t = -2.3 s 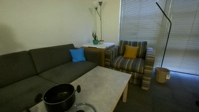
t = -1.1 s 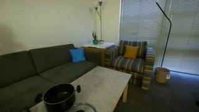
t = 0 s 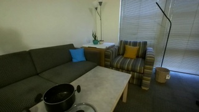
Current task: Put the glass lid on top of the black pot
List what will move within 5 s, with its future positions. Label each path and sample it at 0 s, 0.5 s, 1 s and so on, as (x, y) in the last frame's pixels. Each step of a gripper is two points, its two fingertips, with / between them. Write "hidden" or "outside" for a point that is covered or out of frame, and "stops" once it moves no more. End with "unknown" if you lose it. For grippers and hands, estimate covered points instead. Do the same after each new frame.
gripper: outside (17, 8)/(3, 3) (47, 30)/(40, 25) (60, 53)/(54, 46) (63, 55)/(54, 50) (76, 70)/(67, 65) (74, 82)/(65, 76) (76, 82)/(66, 77) (81, 99)/(73, 91) (82, 107)/(75, 98) (84, 104)/(78, 96)

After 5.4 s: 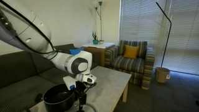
gripper: (81, 109)/(76, 101) outside/(79, 106) outside/(78, 106) outside/(80, 105) outside/(81, 109) outside/(80, 109) outside/(84, 102) outside/(82, 104) outside/(79, 108) outside/(78, 107) outside/(73, 104)

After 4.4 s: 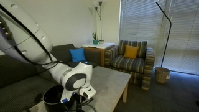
glass lid: (81, 111) (81, 111) (81, 111) (81, 111) (81, 111) (81, 111) (81, 111) (81, 111) (81, 111) (81, 110) (83, 107)
gripper: outside/(78, 108) outside/(74, 103) outside/(77, 110) outside/(82, 107) outside/(82, 108) outside/(80, 108) outside/(80, 111) outside outside/(81, 111) (81, 111)/(81, 108) (83, 105)/(82, 102)

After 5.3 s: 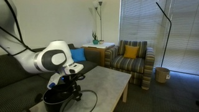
glass lid: (79, 103) (72, 96) (64, 90) (60, 85) (62, 85) (62, 92) (61, 92) (59, 93) stops
gripper: (80, 100)/(79, 97) (74, 90)/(73, 88) (64, 85)/(63, 83) (61, 78)/(59, 77) (65, 79)/(62, 78) (64, 87)/(61, 86) (64, 87)/(61, 87) (62, 87)/(59, 86) stops

